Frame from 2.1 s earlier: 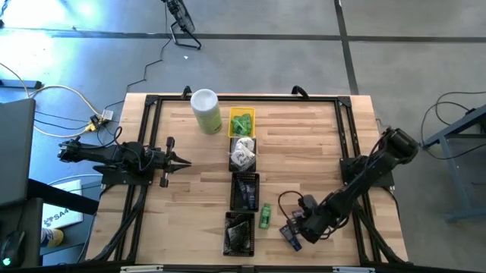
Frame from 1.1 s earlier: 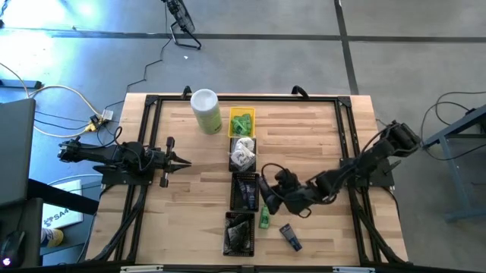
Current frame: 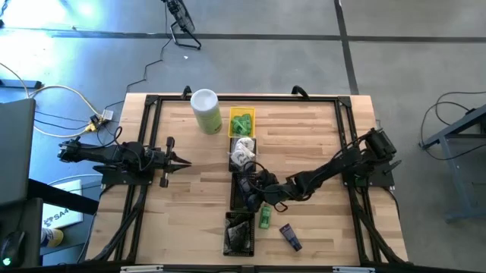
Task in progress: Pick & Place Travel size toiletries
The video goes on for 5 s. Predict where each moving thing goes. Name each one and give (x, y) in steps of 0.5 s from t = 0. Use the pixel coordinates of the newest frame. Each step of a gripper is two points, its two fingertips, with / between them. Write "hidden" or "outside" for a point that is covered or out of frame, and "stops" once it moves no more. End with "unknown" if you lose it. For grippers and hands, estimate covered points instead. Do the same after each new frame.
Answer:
robot's right gripper: (243, 194)/(246, 191) (244, 197)/(246, 194) (244, 196)/(246, 193) (243, 196)/(247, 191) (243, 196)/(247, 191) (249, 203)/(250, 201) (259, 216)/(259, 216) (263, 214)/(263, 214) (262, 215)/(262, 215) (264, 217)/(264, 217) (269, 207)/(269, 207)

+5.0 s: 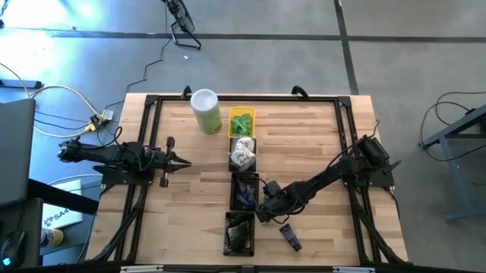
robot's right gripper: (269, 207)/(269, 207) (273, 200)/(273, 200) (279, 196)/(279, 196) (276, 194)/(276, 194) (279, 193)/(279, 193) (286, 185)/(286, 185) (286, 185)/(287, 183) (282, 188)/(289, 178) (280, 189)/(289, 179) stops

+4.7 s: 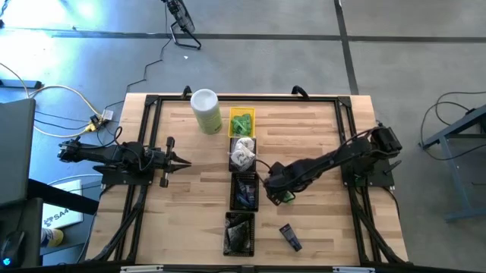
robot's right gripper: (278, 190)/(287, 180) (278, 191)/(287, 181) (280, 193)/(290, 184) (281, 198)/(291, 189) stops

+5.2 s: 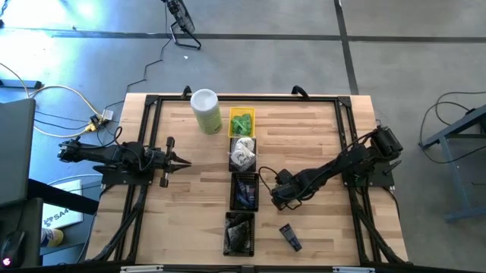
small green bottle: hidden hidden hidden (274, 176) (264, 144) (255, 118) (248, 117) (242, 115) stops
robot's right gripper: (281, 196)/(287, 190) (281, 195)/(287, 190) (281, 196)/(286, 191) (270, 180)/(275, 176) (251, 143)/(257, 138) (251, 120)/(256, 117) (233, 123)/(238, 120) (237, 117)/(244, 114) (242, 117)/(248, 113) (240, 118)/(245, 113) (237, 120)/(246, 112)

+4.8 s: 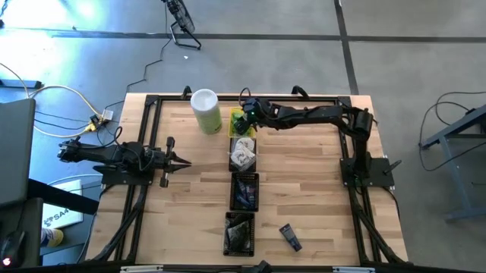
robot's right gripper: (238, 119)/(245, 112) (237, 121)/(244, 114) (259, 138)/(264, 135) (271, 171)/(273, 169) (283, 205)/(285, 203) (295, 226)/(298, 224) (292, 236)/(302, 229) (290, 247)/(302, 239) stops

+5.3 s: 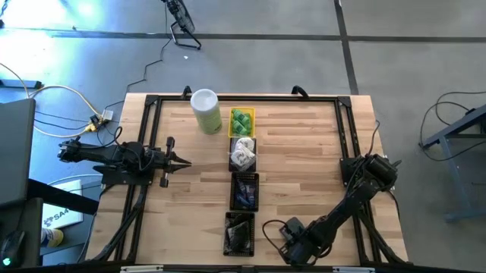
dark blue tube: (290, 237) (290, 237) (289, 236) (281, 227) (262, 202) (247, 179) (244, 183) stops
robot's right gripper: (292, 249)/(300, 243) (293, 248)/(298, 244) (293, 248)/(298, 244) (282, 239)/(287, 235) (264, 210)/(268, 206) (250, 185)/(254, 181) (248, 188)/(252, 183) (247, 192)/(253, 184) (248, 190)/(250, 185) (250, 181)/(250, 181) (266, 163)/(266, 163)

